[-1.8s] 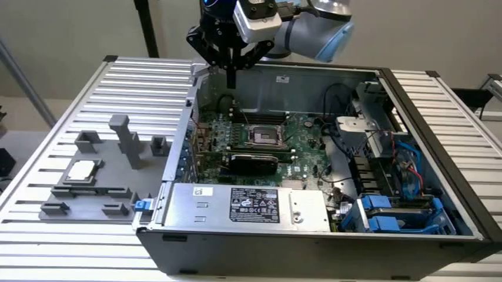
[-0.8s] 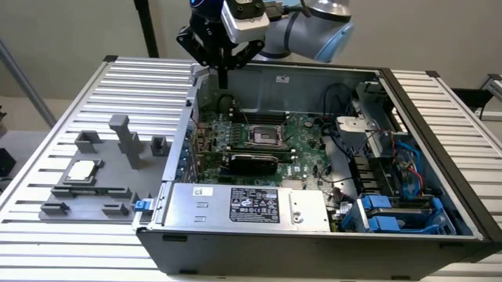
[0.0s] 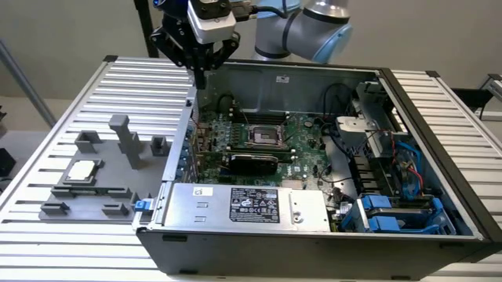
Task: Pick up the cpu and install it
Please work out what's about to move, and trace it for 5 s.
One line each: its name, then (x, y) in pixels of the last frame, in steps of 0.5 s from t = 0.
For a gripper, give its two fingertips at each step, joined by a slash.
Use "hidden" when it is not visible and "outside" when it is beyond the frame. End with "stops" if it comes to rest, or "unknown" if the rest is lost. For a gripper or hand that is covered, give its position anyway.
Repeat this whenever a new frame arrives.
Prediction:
gripper: (203, 87)/(202, 87) (189, 87)/(189, 87) (170, 87)/(170, 87) (156, 88)/(156, 88) (142, 88)/(142, 88) (128, 88)/(127, 88) (113, 88)/(113, 88) (98, 89)/(98, 89) (84, 89)/(83, 89) (69, 90)/(68, 90) (54, 90)/(53, 90)

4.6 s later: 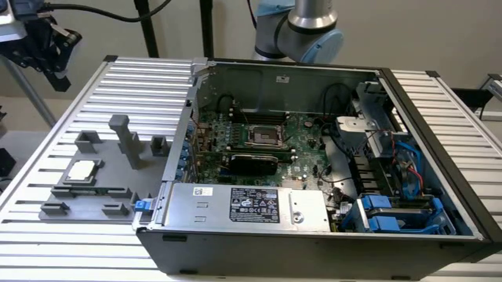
gripper: (66, 90)/(65, 90) (50, 90)/(50, 90) (43, 91)/(42, 91) (42, 91)/(42, 91) (42, 91)/(42, 91) (43, 91)/(41, 91) (50, 91)/(34, 90) (55, 90)/(27, 89) (60, 92)/(22, 89) (63, 96)/(25, 94) (65, 101)/(28, 99)

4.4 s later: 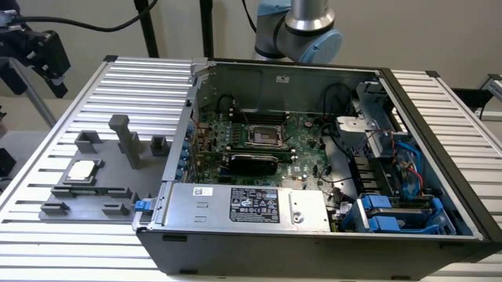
gripper: (62, 96)/(25, 93) (65, 100)/(28, 98) (67, 105)/(31, 102) (69, 109)/(33, 107) (70, 114)/(35, 112) (72, 119)/(36, 117) (73, 124)/(38, 121) (76, 128)/(37, 125) (77, 132)/(39, 130) (78, 138)/(41, 135) (80, 142)/(42, 140)

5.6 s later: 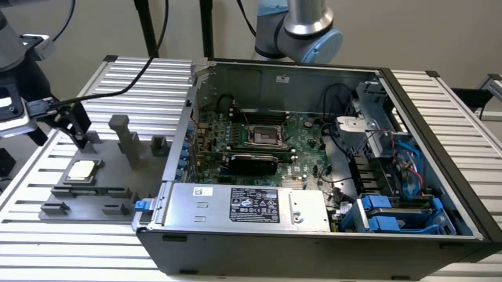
gripper: (82, 146)/(45, 144) (84, 150)/(48, 148) (86, 153)/(50, 151) (88, 156)/(53, 154) (90, 159)/(55, 157) (92, 162)/(58, 160) (94, 165)/(60, 163) (96, 166)/(63, 164) (95, 168)/(62, 166) (96, 171)/(64, 169) (98, 172)/(65, 170)

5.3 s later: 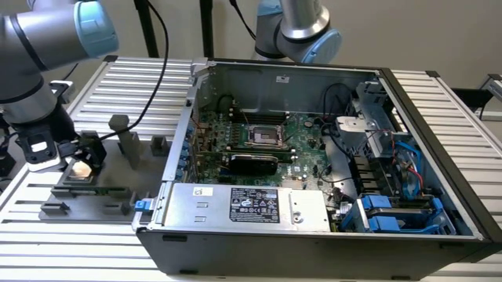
silver CPU chip: (82, 170) (82, 170) (82, 170) (82, 170) (82, 170) (80, 168) (78, 165) (76, 158) (73, 151) (71, 143) (69, 136)
gripper: (98, 172)/(66, 170) (98, 172)/(67, 170) (97, 173)/(69, 171) (96, 174)/(72, 172) (95, 174)/(73, 172) (94, 174)/(73, 172) (91, 170)/(70, 168) (87, 163)/(65, 162) (85, 156)/(62, 154) (85, 148)/(61, 147) (86, 140)/(61, 139)

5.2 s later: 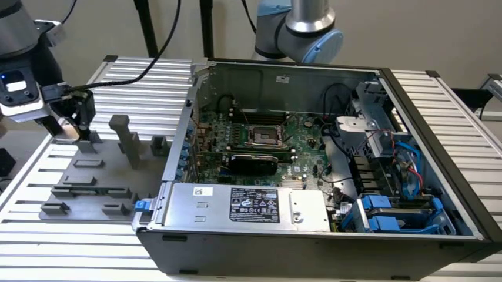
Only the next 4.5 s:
silver CPU chip: (68, 133) (68, 125) (70, 116) (75, 105) (85, 99) (96, 92) (110, 91) (125, 89) (139, 88) (153, 86)
gripper: (86, 137)/(60, 135) (87, 128)/(60, 127) (88, 119)/(61, 117) (95, 109)/(67, 107) (105, 101)/(76, 99) (117, 95)/(88, 93) (130, 90)/(100, 88) (144, 89)/(114, 86) (159, 89)/(129, 87) (174, 89)/(144, 87)

